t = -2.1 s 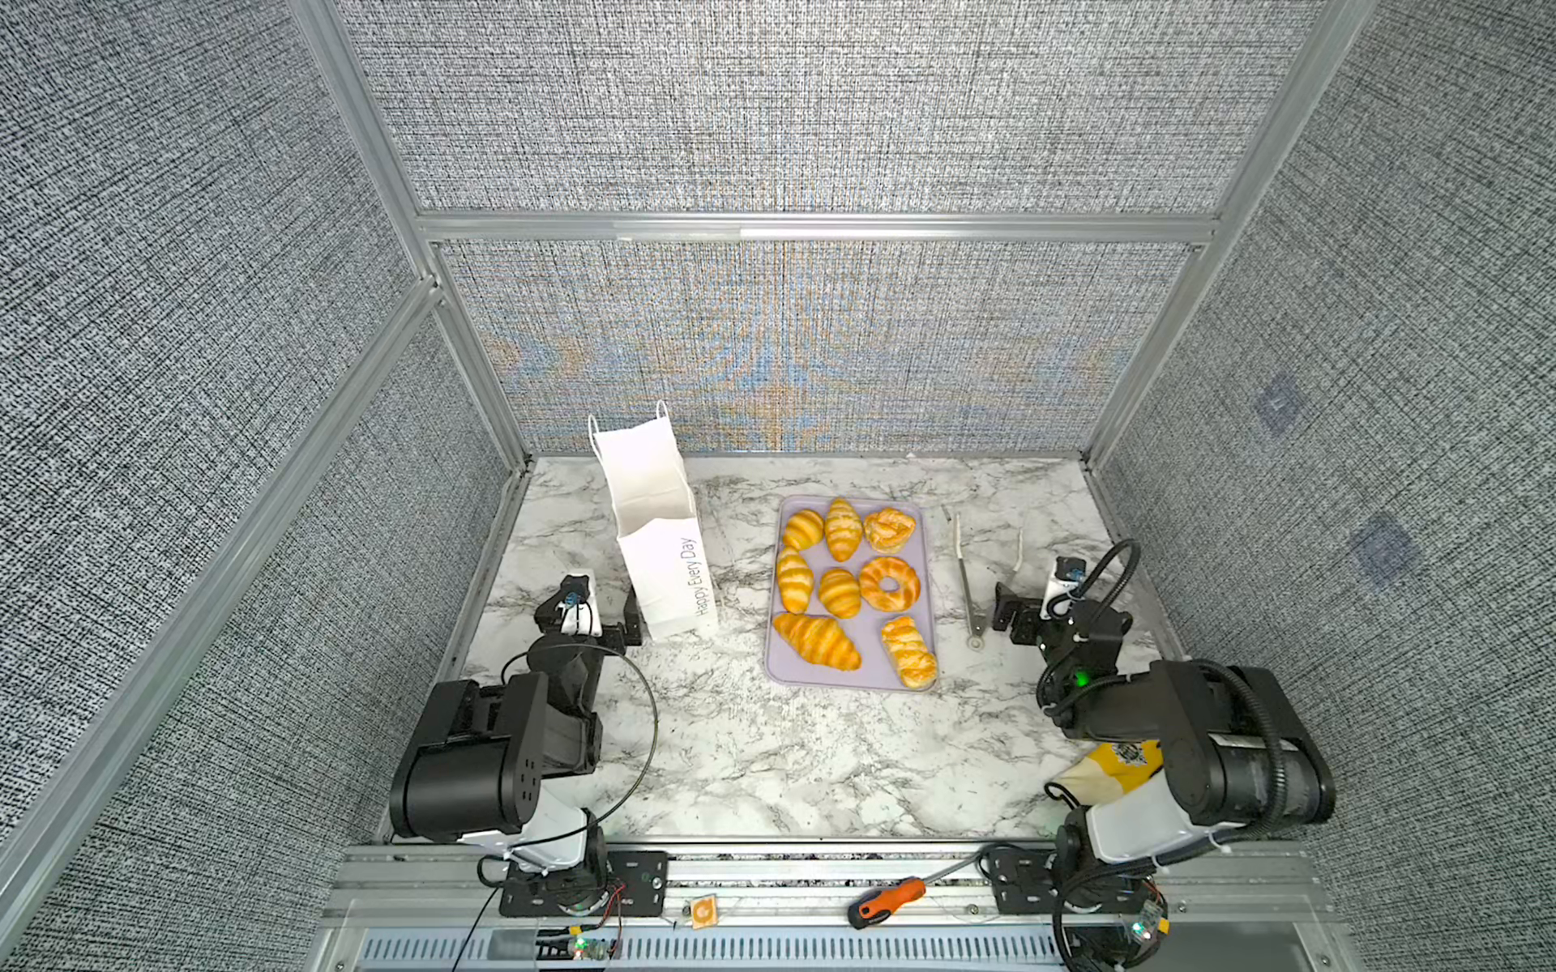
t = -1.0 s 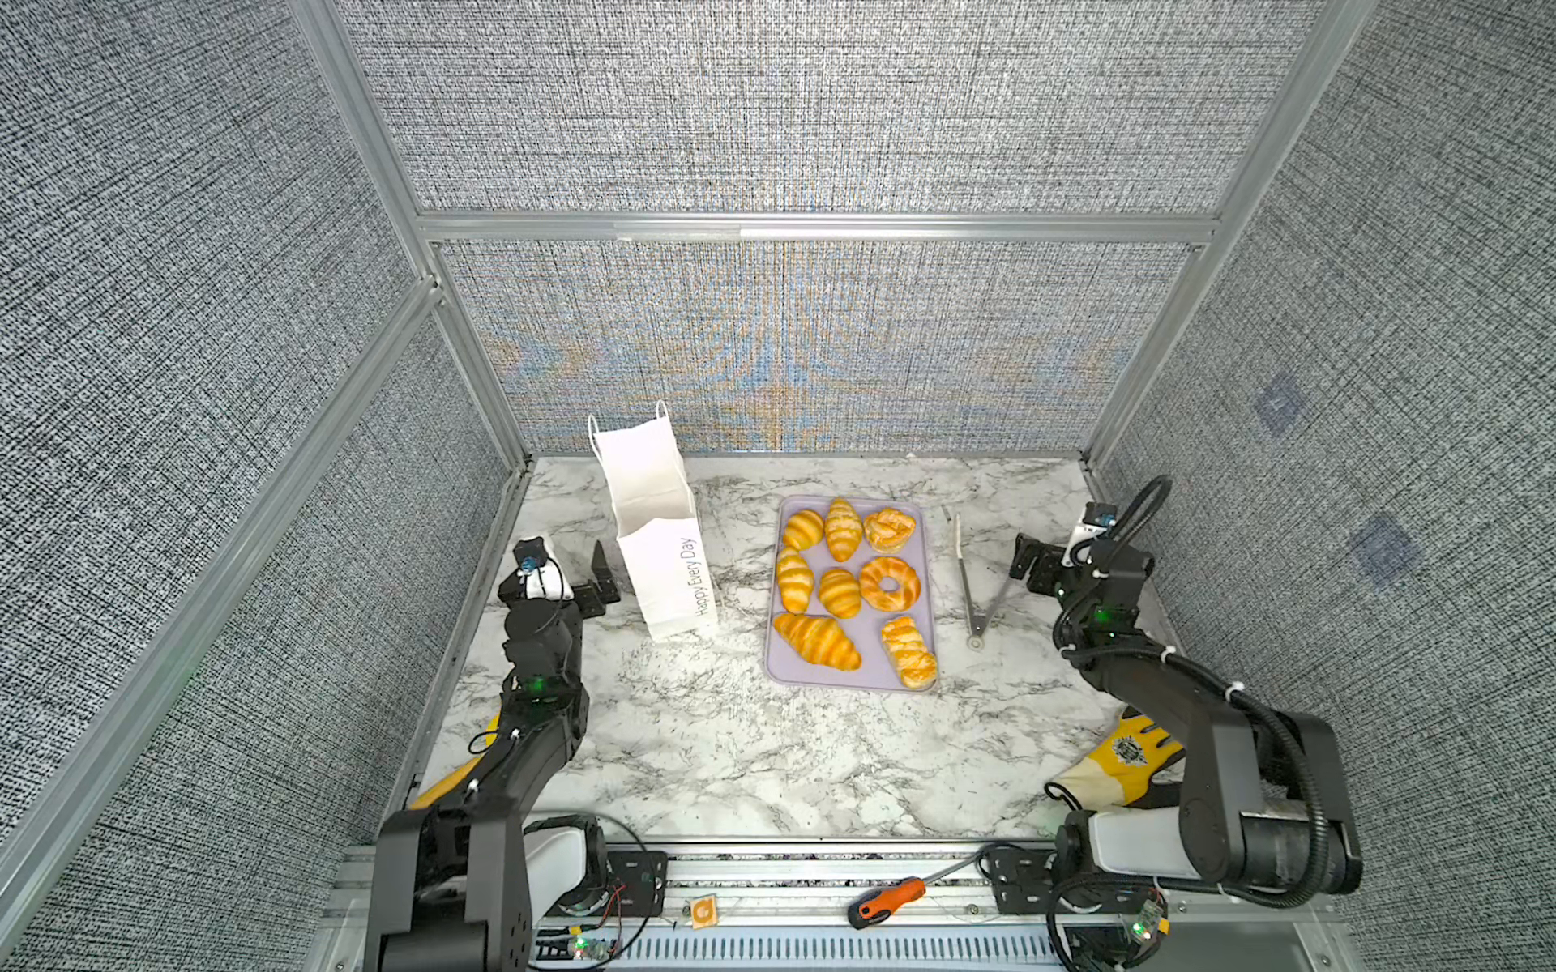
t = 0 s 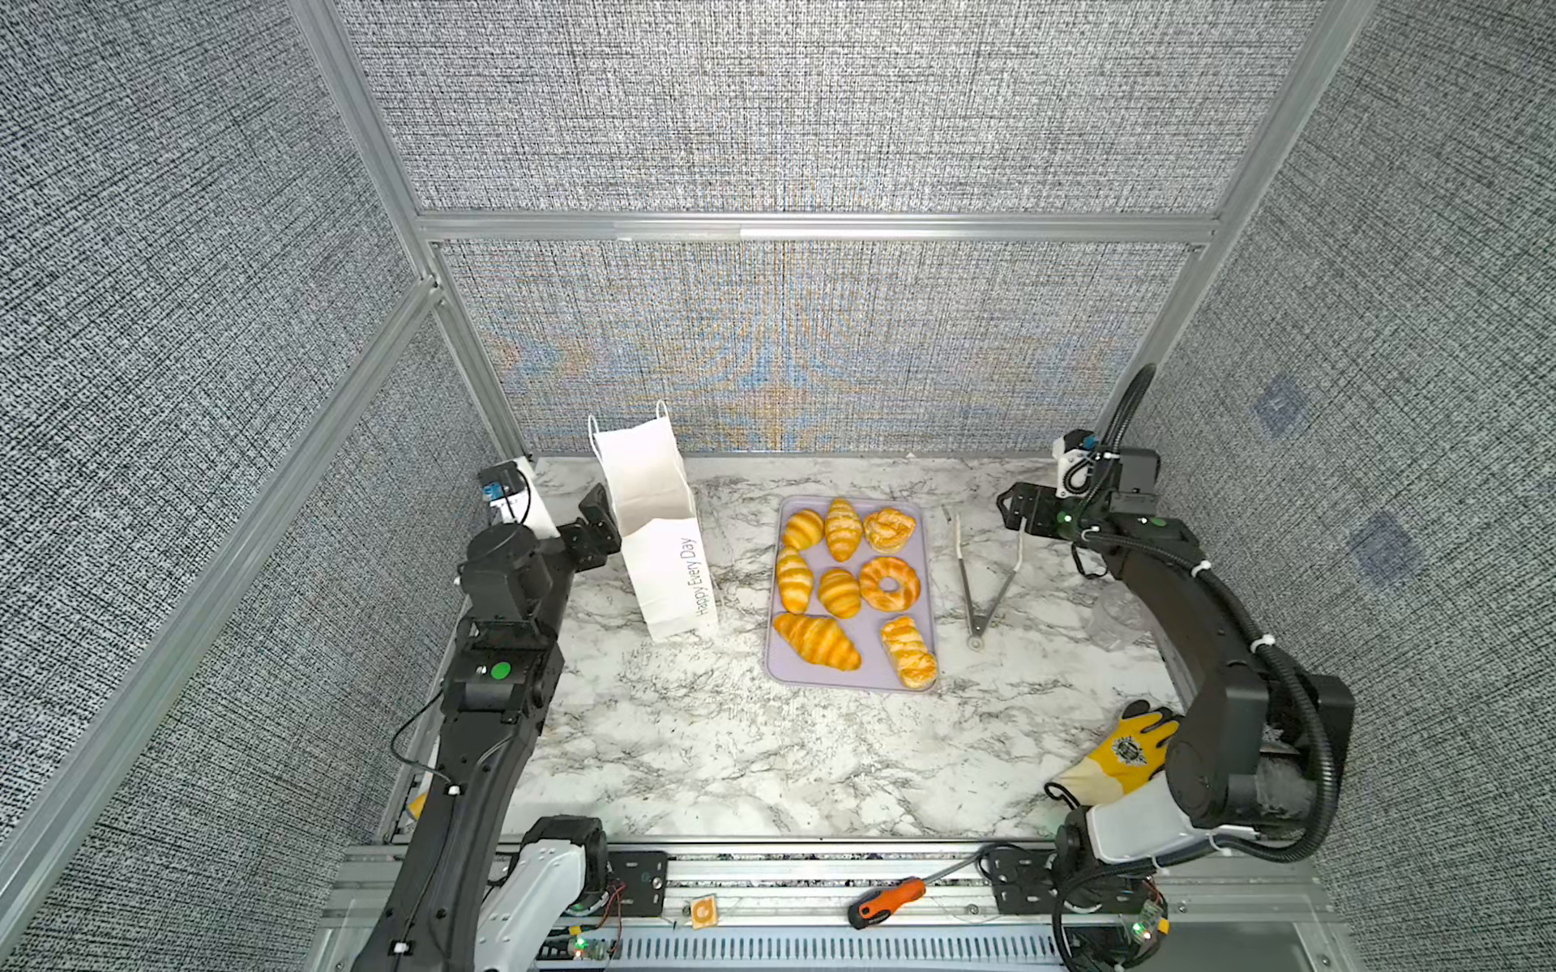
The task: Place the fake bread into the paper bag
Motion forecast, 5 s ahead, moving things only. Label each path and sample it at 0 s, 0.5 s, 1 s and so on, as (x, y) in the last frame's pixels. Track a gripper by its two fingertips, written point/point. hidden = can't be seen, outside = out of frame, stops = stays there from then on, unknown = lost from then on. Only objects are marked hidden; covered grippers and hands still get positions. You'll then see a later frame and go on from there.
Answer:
white paper bag: (659, 527) (659, 527) (659, 527) (665, 524) (678, 519) (683, 515) stops
metal tongs with white tips: (982, 571) (982, 571) (982, 571) (982, 571) (982, 571) (982, 571) (982, 571) (982, 571) (982, 571) (980, 545) (976, 496)
robot's left gripper: (538, 505)/(600, 488) (591, 496)/(633, 486) (601, 508)/(629, 500) (617, 502)/(631, 497) (629, 493)/(632, 492) (637, 484)/(640, 483) (625, 486)/(652, 477) (593, 488)/(640, 471) (622, 472)/(675, 459) (667, 434)/(725, 430) (743, 384)/(803, 393)
robot's right gripper: (998, 500)/(1049, 508) (996, 509)/(1046, 517) (997, 520)/(1048, 529) (1000, 532)/(1052, 541) (1001, 535)/(1053, 545) (1000, 542)/(1052, 553) (998, 559)/(1048, 571) (990, 583)/(1025, 596) (989, 588)/(1013, 597) (998, 594)/(1003, 595) (1001, 533)/(1005, 534)

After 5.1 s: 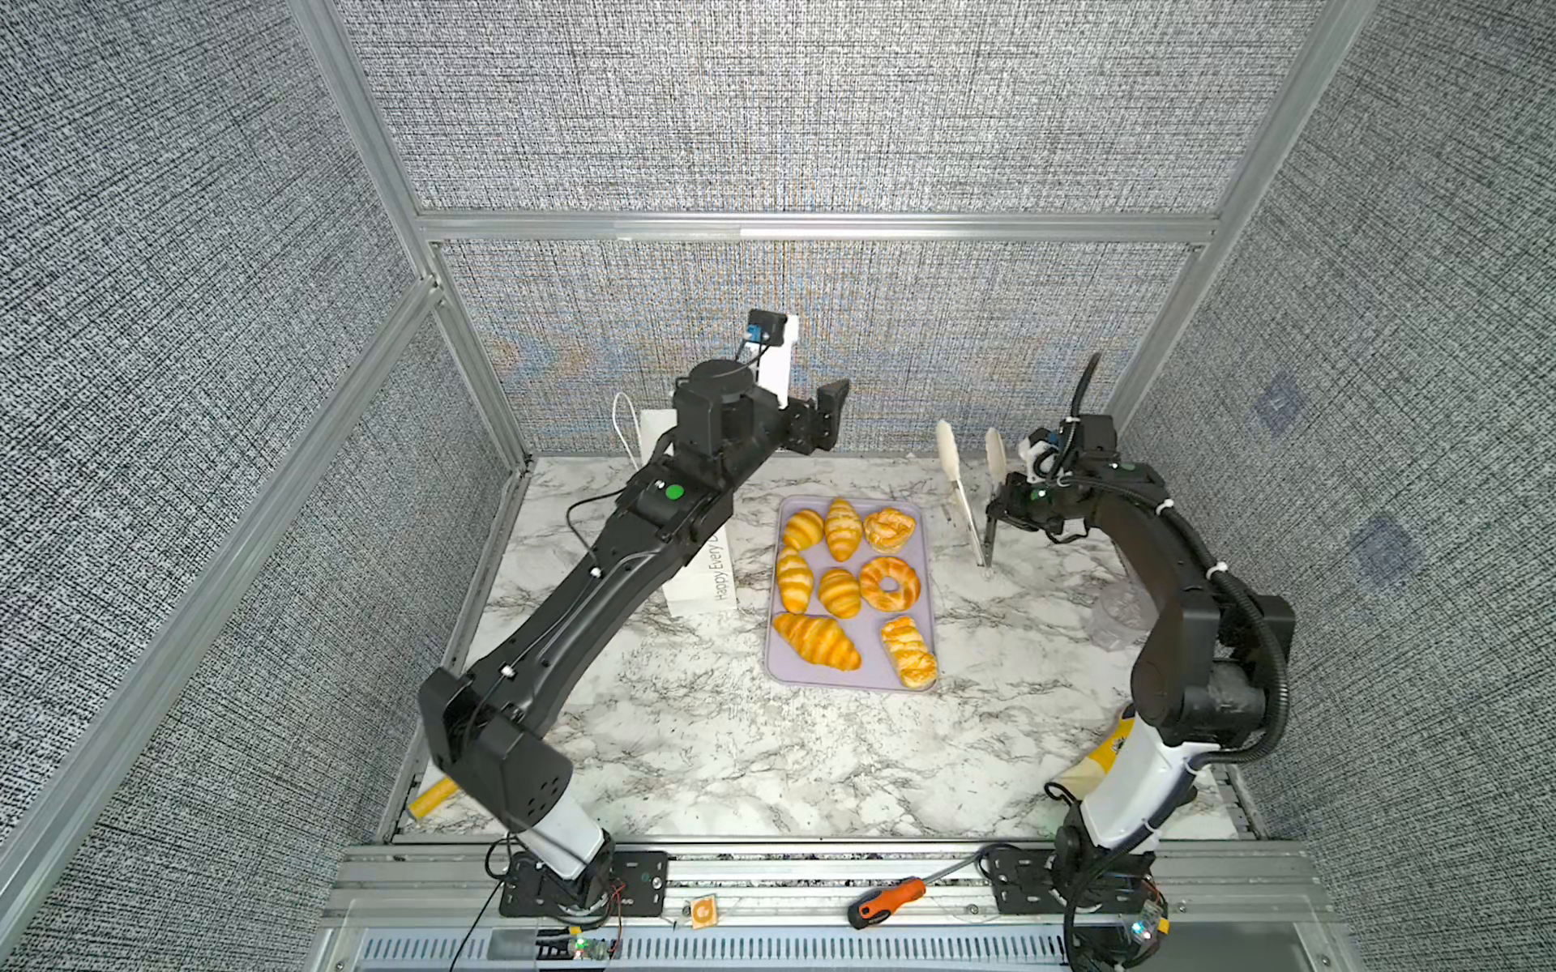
metal tongs with white tips: (975, 484) (959, 452) (950, 441) (942, 441) (934, 445) (934, 445) (934, 444) (936, 443) (937, 435) (940, 423) (947, 420)
robot's left gripper: (784, 368)/(846, 384) (879, 367)/(923, 387) (902, 407)/(932, 417) (918, 420)/(938, 428) (928, 433)/(944, 439) (936, 437)/(949, 443) (941, 442)/(949, 446) (946, 444)/(948, 445) (946, 432)/(949, 433) (950, 414)/(952, 415) (961, 414)/(963, 416)
robot's right gripper: (990, 510)/(993, 512) (969, 487)/(971, 488) (955, 475)/(957, 476) (937, 479)/(938, 481) (932, 481)/(933, 482) (932, 483)/(932, 485) (932, 482)/(932, 484) (935, 484)/(936, 485) (949, 471)/(961, 491) (972, 453)/(970, 477) (965, 440)/(951, 465)

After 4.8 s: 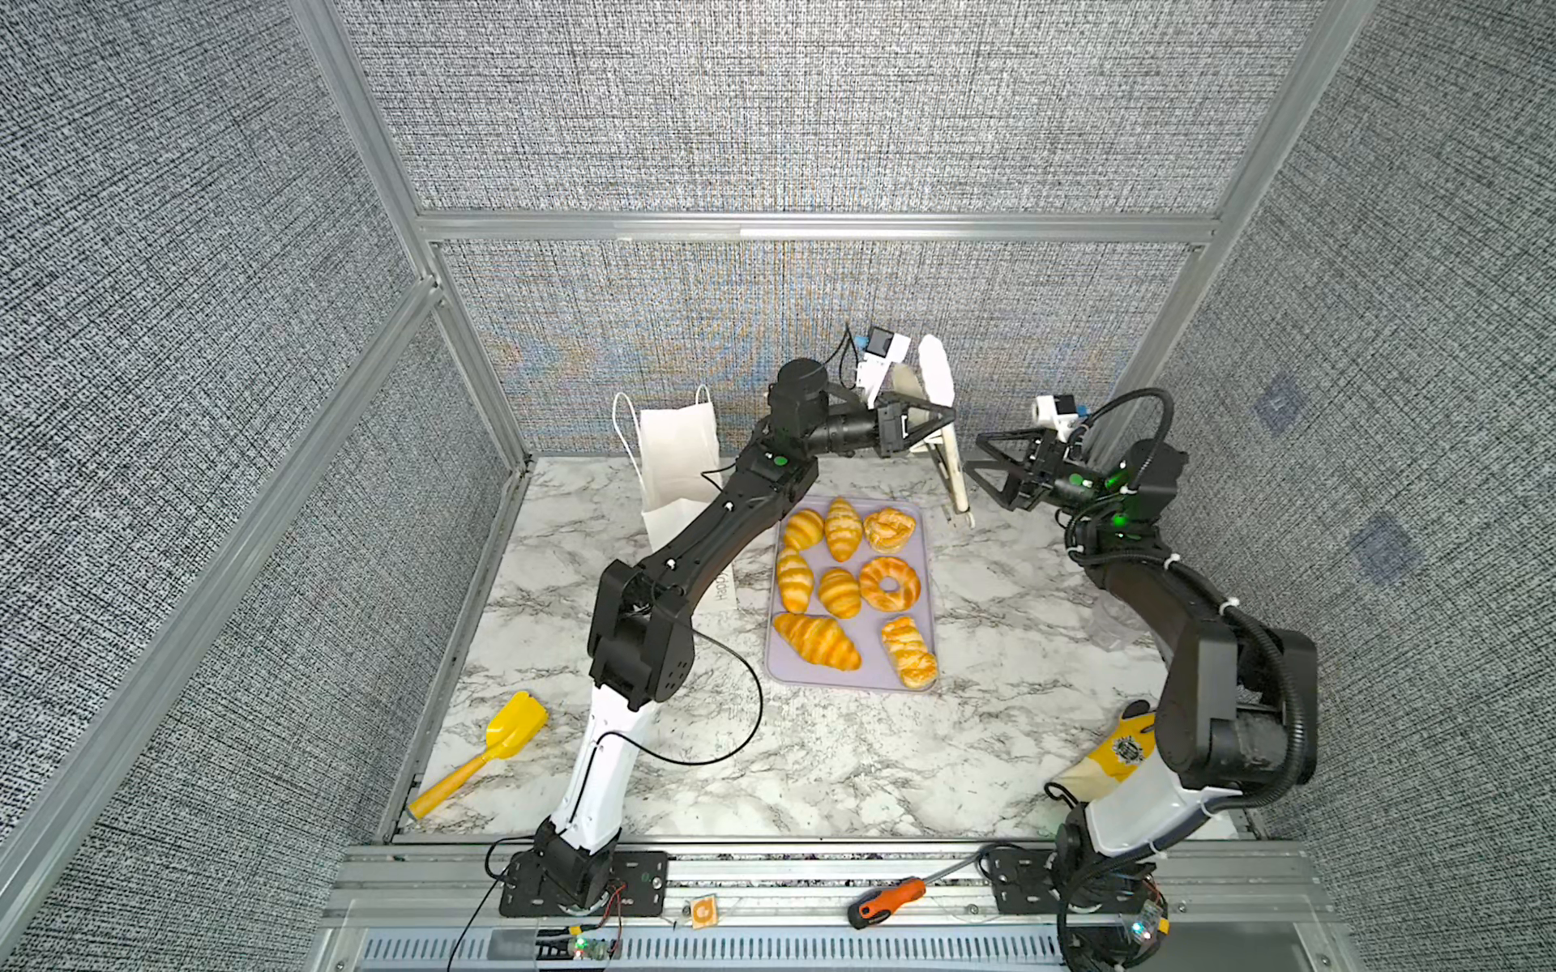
metal tongs with white tips: (941, 418) (954, 422) (961, 423) (964, 423) (967, 425) (969, 422) (970, 424) (974, 431) (980, 436) (982, 459) (977, 497)
robot's left gripper: (953, 410)/(955, 412) (966, 416)/(968, 418) (978, 417)/(980, 419) (981, 415)/(982, 417) (982, 418)/(984, 419) (984, 415)/(985, 416) (988, 418)/(989, 420) (987, 420)/(988, 422) (959, 426)/(966, 432) (932, 433)/(950, 436) (894, 432)/(931, 436)
robot's right gripper: (977, 439)/(964, 465) (952, 445)/(944, 466) (947, 448)/(940, 467) (949, 445)/(942, 462) (957, 445)/(949, 459) (960, 441)/(951, 452) (958, 447)/(948, 457) (959, 449)/(951, 457) (962, 449)/(964, 458) (962, 478)/(978, 487) (958, 515)/(986, 518)

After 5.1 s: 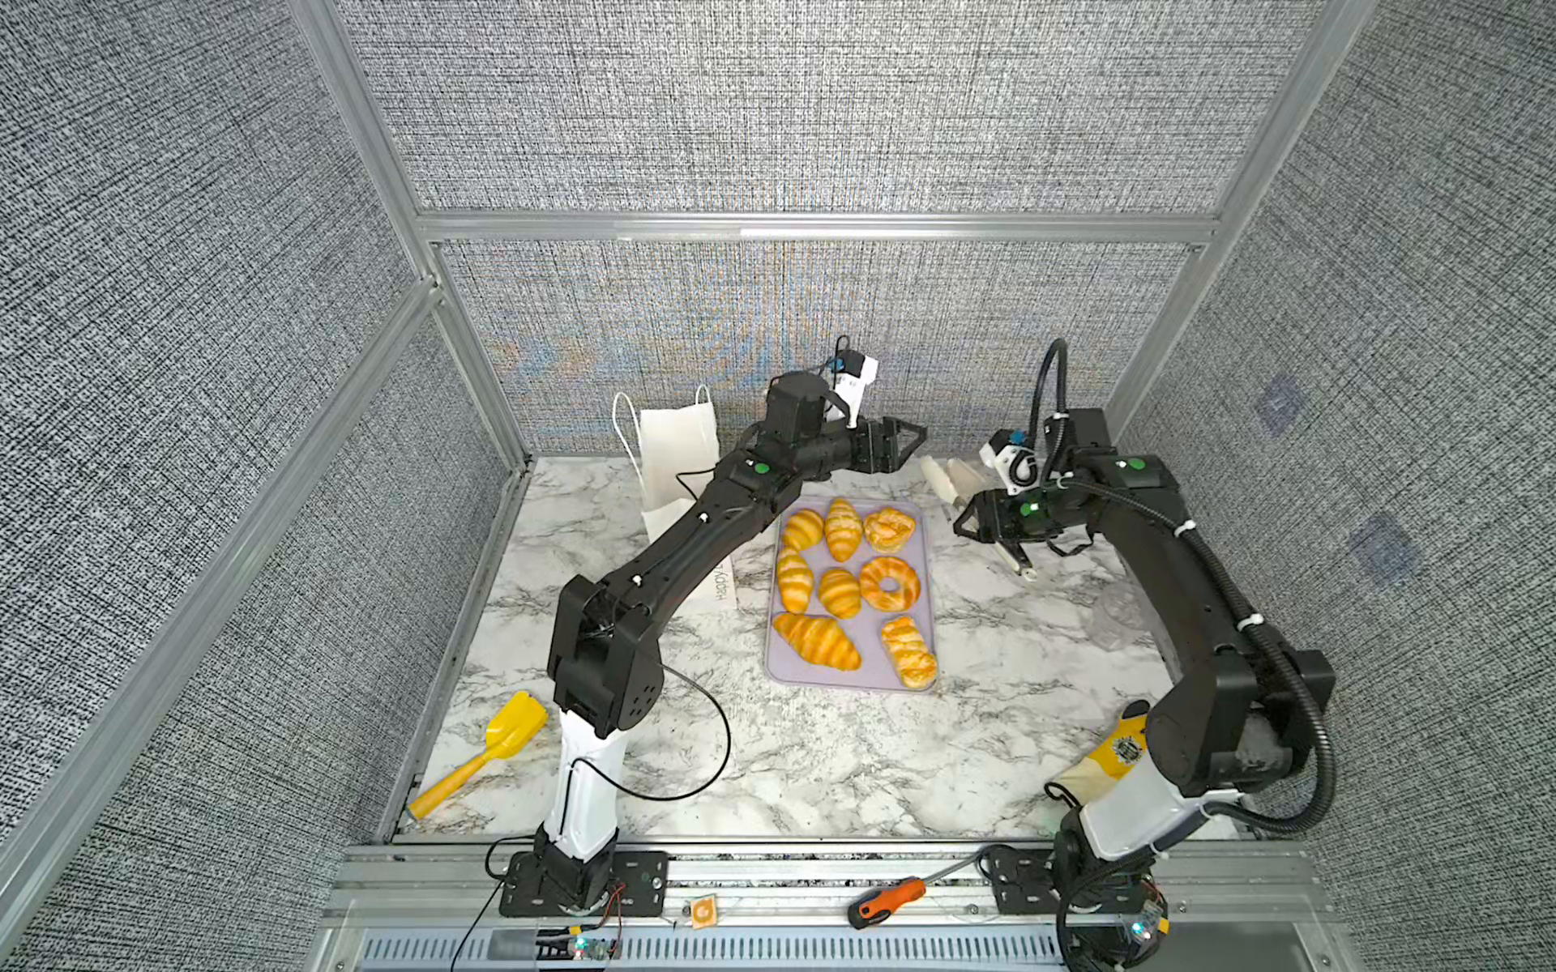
metal tongs with white tips: (975, 508) (963, 549) (958, 599) (944, 644) (934, 661) (931, 658) (928, 655) (926, 653) (922, 647) stops
robot's left gripper: (886, 427)/(925, 432) (841, 410)/(891, 425) (788, 405)/(848, 430) (723, 433)/(791, 459) (654, 447)/(730, 467) (640, 466)/(716, 486) (629, 476)/(706, 496) (632, 484)/(708, 505) (626, 486)/(703, 507) stops
robot's right gripper: (955, 529)/(985, 528) (950, 580)/(986, 570) (950, 635)/(987, 621) (941, 684)/(979, 671) (931, 704)/(970, 693) (933, 713)/(972, 700) (933, 704)/(973, 690) (939, 704)/(984, 685) (931, 704)/(973, 684) stops

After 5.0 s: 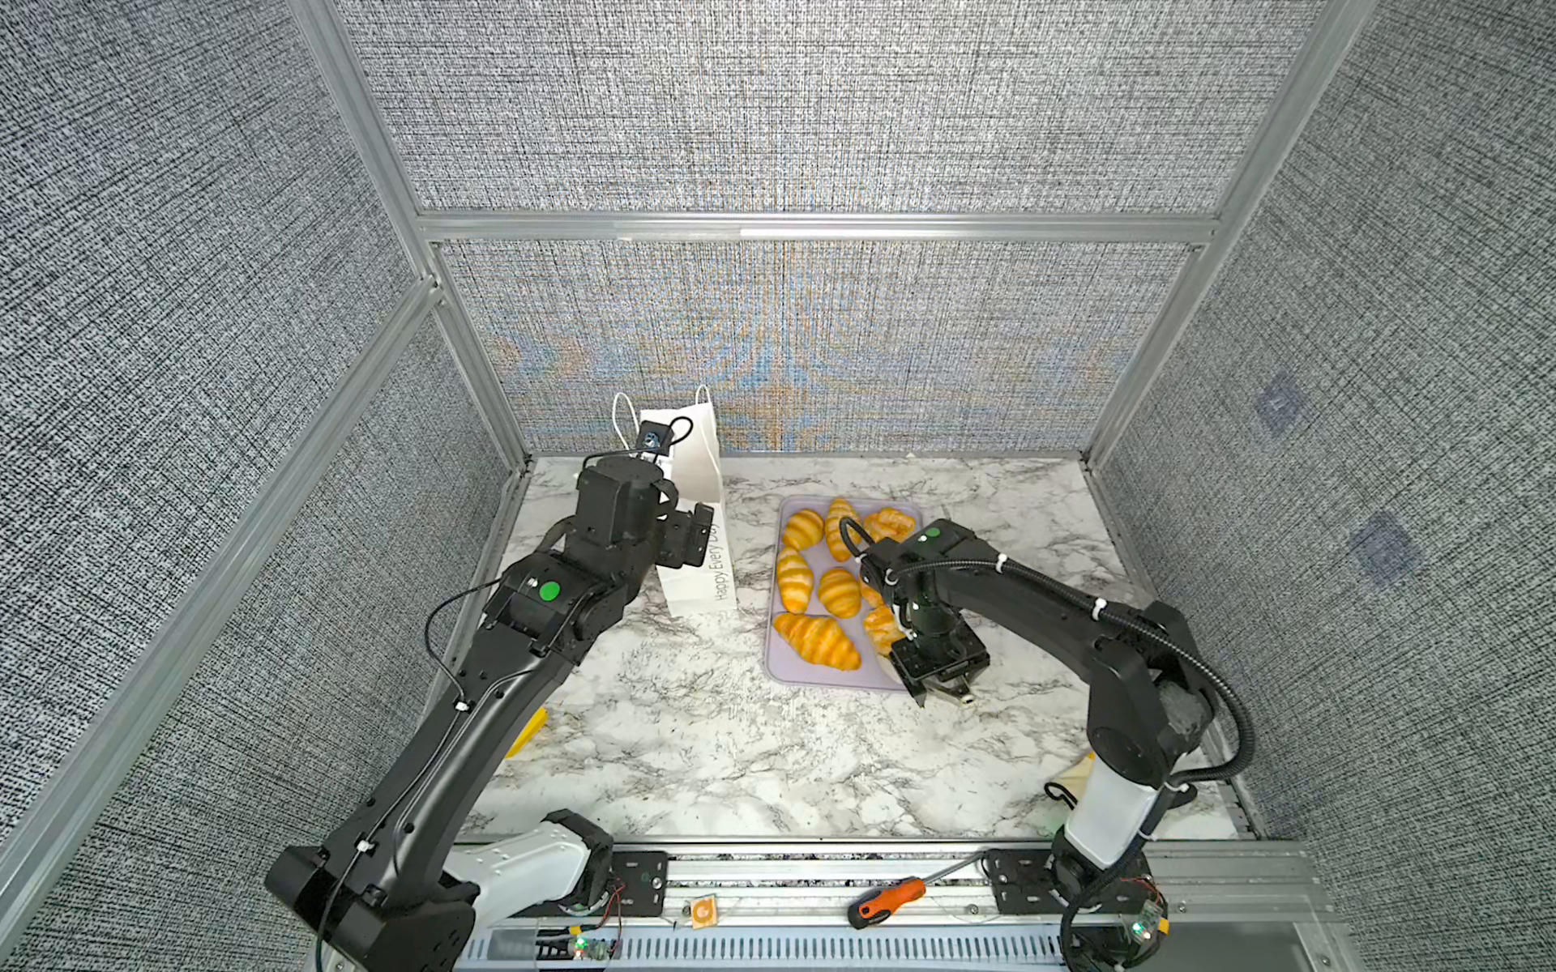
metal tongs with white tips: (912, 642) (907, 642) (911, 633) (912, 618) (889, 590) (836, 557) (771, 527) (734, 518) (717, 508) (727, 501) (736, 499)
ridged oblong fake bread: (892, 629) (892, 629) (891, 615) (883, 586) (857, 541) (801, 501) (729, 469) (695, 457) (683, 450) (695, 446) (704, 446)
robot's left gripper: (620, 490)/(697, 507) (620, 491)/(696, 509) (614, 491)/(692, 507) (574, 484)/(654, 486) (563, 485)/(637, 479) (579, 495)/(646, 486) (587, 502)/(650, 493) (594, 510)/(653, 500) (599, 509)/(656, 501) (614, 507)/(666, 499) (622, 505)/(671, 497)
robot's right gripper: (922, 703)/(964, 685) (920, 701)/(958, 683) (928, 693)/(953, 681) (919, 668)/(941, 659) (883, 629)/(903, 623) (803, 580)/(822, 574) (756, 563)/(775, 556) (717, 552)/(736, 546) (700, 538)/(718, 534) (712, 532)/(733, 528) (720, 534)/(750, 529)

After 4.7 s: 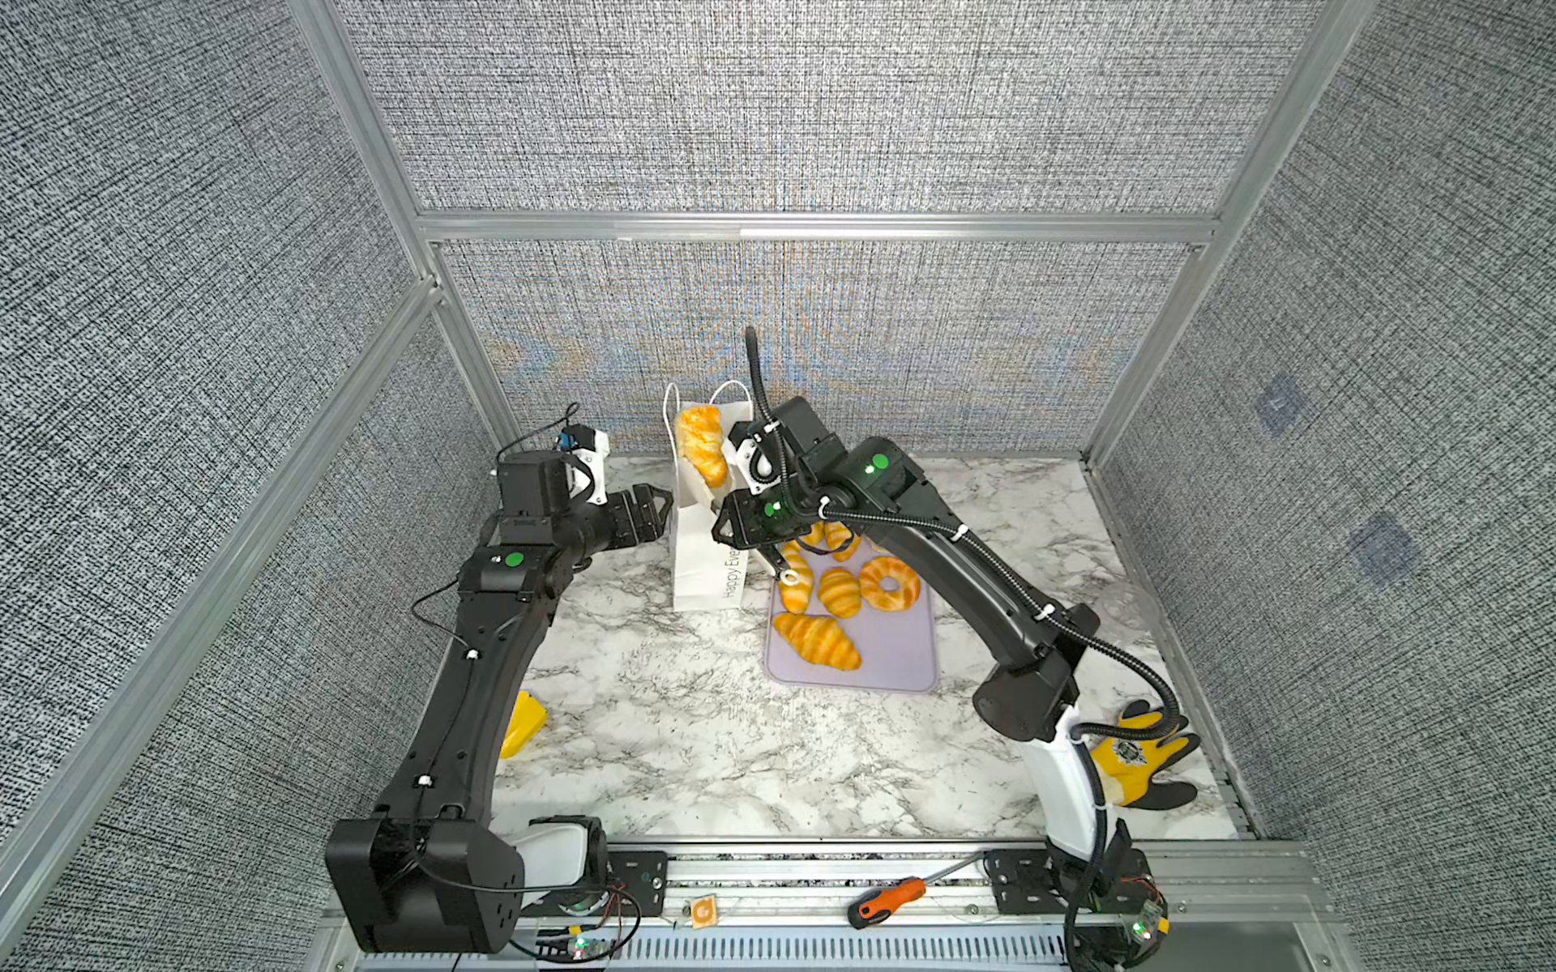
white paper bag: (715, 503) (711, 505) (701, 505) (696, 505) (686, 511) (683, 513) (683, 513) (683, 513) (693, 513) (700, 507) (701, 503)
metal tongs with white tips: (734, 498) (738, 500) (743, 506) (742, 514) (747, 513) (795, 529) (849, 547) (901, 574) (933, 596) stops
ridged oblong fake bread: (703, 445) (704, 447) (709, 456) (712, 486) hidden hidden hidden hidden hidden hidden hidden
robot's left gripper: (621, 506)/(670, 498) (621, 503)/(670, 495) (621, 501)/(670, 492) (622, 498)/(671, 489) (623, 493)/(671, 484) (627, 485)/(665, 477) (621, 491)/(653, 486) (631, 495)/(645, 493) (646, 496)/(648, 495) stops
robot's right gripper: (715, 534)/(738, 530) (721, 535)/(754, 529) (728, 535)/(768, 526) (723, 539)/(767, 527) (731, 535)/(777, 522) (776, 550)/(824, 533) (833, 572)/(882, 557) (888, 603)/(937, 591) (919, 622)/(967, 613) stops

